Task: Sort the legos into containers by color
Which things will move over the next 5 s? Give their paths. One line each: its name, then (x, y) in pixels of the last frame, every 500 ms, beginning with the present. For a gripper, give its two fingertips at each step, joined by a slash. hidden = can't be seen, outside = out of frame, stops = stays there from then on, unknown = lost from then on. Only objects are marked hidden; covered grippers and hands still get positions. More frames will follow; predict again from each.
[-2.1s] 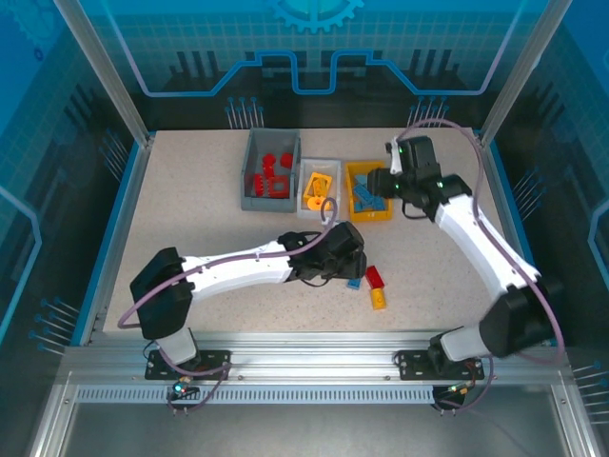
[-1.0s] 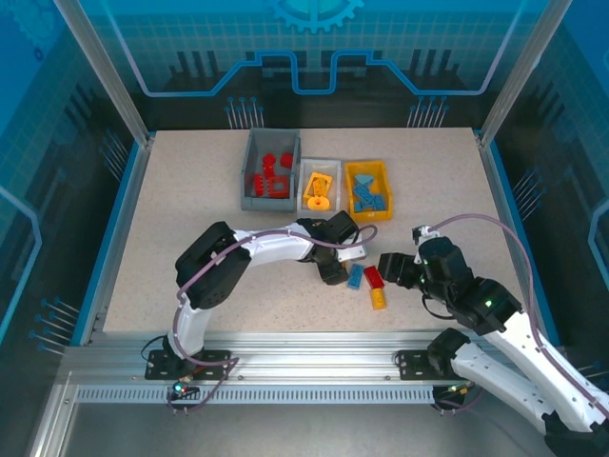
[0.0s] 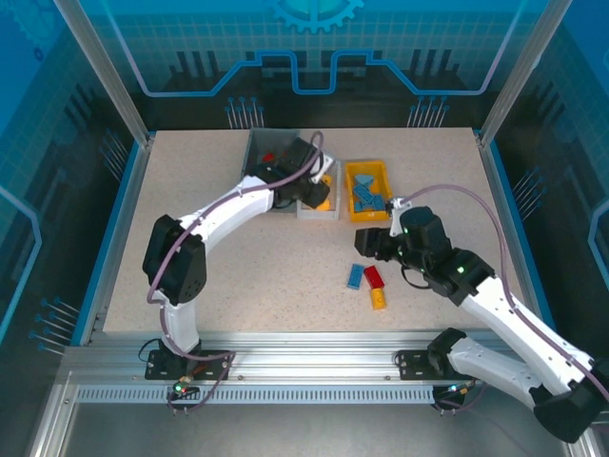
blue lego brick: (355, 276) (355, 276) (355, 276) (355, 276) (355, 276) hidden hidden hidden hidden (375, 184) (376, 183)
robot's left gripper: (313, 188)/(322, 194) (317, 168)/(326, 170) (312, 174)/(328, 175) (307, 163)/(327, 164) (297, 249)/(319, 253) (283, 271)/(303, 273) (283, 271)/(303, 273) (304, 250)/(326, 252) (328, 217)/(352, 215) (333, 220)/(356, 218) (345, 249)/(367, 243)
robot's right gripper: (359, 233)/(379, 232) (346, 210)/(365, 210) (348, 211)/(367, 211) (356, 220)/(374, 220) (343, 276)/(363, 279) (343, 283)/(363, 288) (345, 278)/(354, 279) (369, 209)/(378, 211) (369, 178)/(378, 179) (363, 182)/(378, 183) (376, 175)/(394, 175)

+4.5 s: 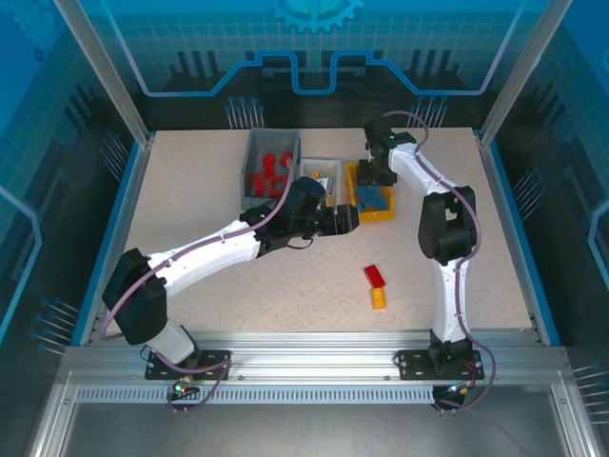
red lego brick: (374, 277) (374, 277) (374, 277) (368, 274) (352, 265) (337, 256) hidden hidden hidden (280, 168) (280, 168)
robot's left gripper: (333, 220)/(356, 218) (345, 250)/(367, 243) (362, 271)/(386, 260) (363, 282)/(384, 270) (369, 280)/(378, 275) (331, 258)/(339, 252) (255, 183)/(264, 178) (268, 158)/(278, 154) (269, 167)/(285, 160) (258, 153)/(276, 144) (297, 255)/(320, 259)
robot's right gripper: (363, 182)/(378, 182) (377, 176)/(395, 176) (408, 244)/(428, 247) (415, 256)/(434, 260) (415, 258)/(434, 262) (379, 262)/(394, 260) (304, 252)/(321, 241) (259, 188)/(281, 180) (266, 194)/(288, 187) (302, 196)/(326, 192) (370, 280)/(393, 278)

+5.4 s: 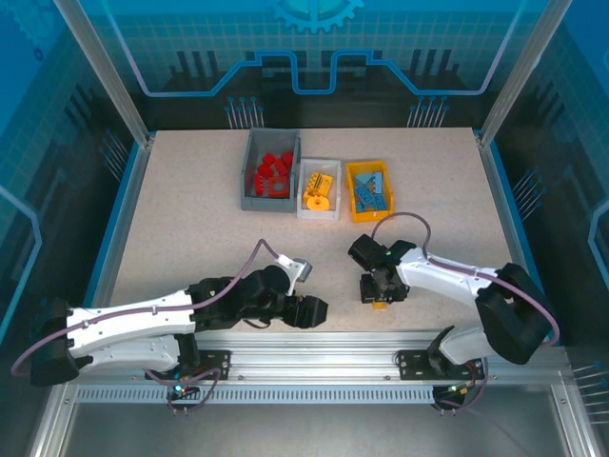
rounded yellow lego brick: (378, 298) (378, 298) hidden (324, 178) (325, 181) stops
robot's left gripper: (305, 301)/(327, 309) (304, 297)/(326, 304) (275, 225)/(299, 219) (271, 203)/(293, 194) (276, 197)/(297, 188) (268, 201)/(290, 191) (228, 221)/(251, 209) (200, 244)/(229, 229) (173, 246)/(207, 236) (189, 219)/(221, 214) (193, 213)/(224, 210)
robot's right gripper: (370, 296)/(388, 295) (372, 296)/(382, 296) (329, 215)/(339, 215) (318, 176)/(326, 176) (315, 174)/(330, 174) (330, 166)/(348, 166) (384, 219)/(419, 220) (411, 246)/(448, 250) (422, 236)/(459, 239) (409, 222)/(442, 223) (400, 210)/(433, 209)

